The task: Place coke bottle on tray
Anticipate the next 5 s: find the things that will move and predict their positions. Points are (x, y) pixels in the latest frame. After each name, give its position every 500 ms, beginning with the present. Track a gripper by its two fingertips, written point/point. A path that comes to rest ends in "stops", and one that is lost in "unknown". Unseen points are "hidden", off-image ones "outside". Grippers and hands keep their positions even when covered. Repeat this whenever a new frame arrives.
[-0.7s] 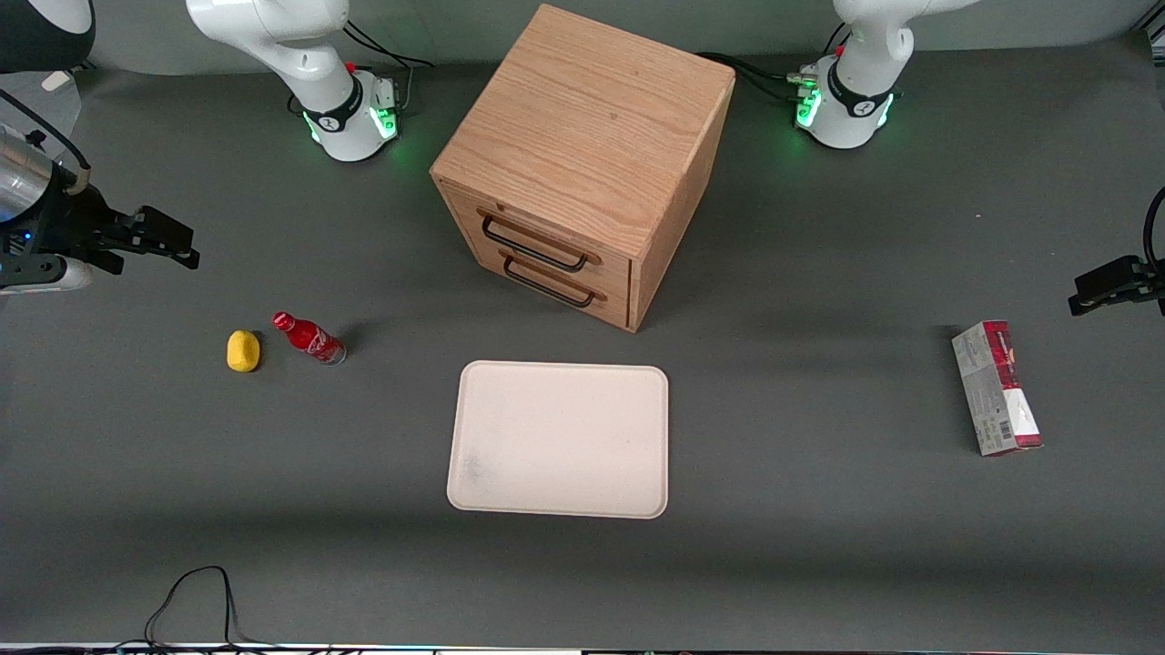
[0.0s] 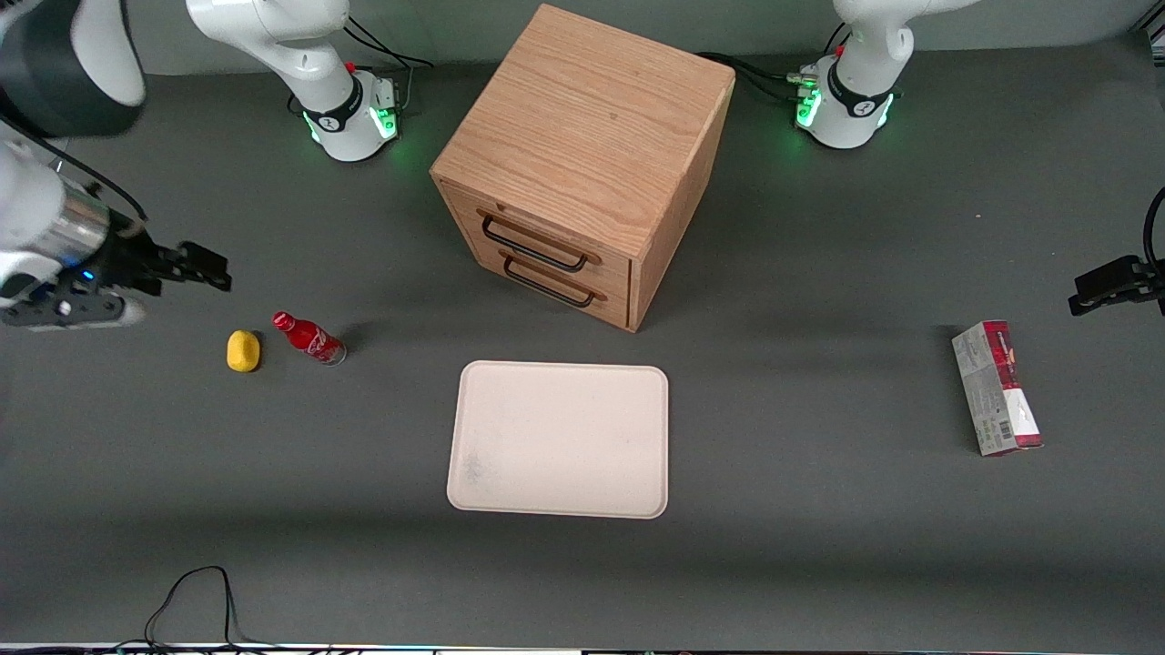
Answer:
red coke bottle: (311, 338) (311, 338) (311, 338) (309, 340) (302, 346) (260, 349) (260, 364) (348, 410) (431, 452) (468, 471) (471, 474)
gripper: (166, 292)/(230, 288) (252, 333)/(303, 331) (267, 329)/(315, 327) (277, 331)/(305, 329) (279, 336)/(297, 336) (210, 338)/(231, 337) (202, 352)/(228, 348) (302, 400)/(327, 396) (410, 448)/(432, 445) (444, 465)/(464, 462) (432, 476)/(472, 471)

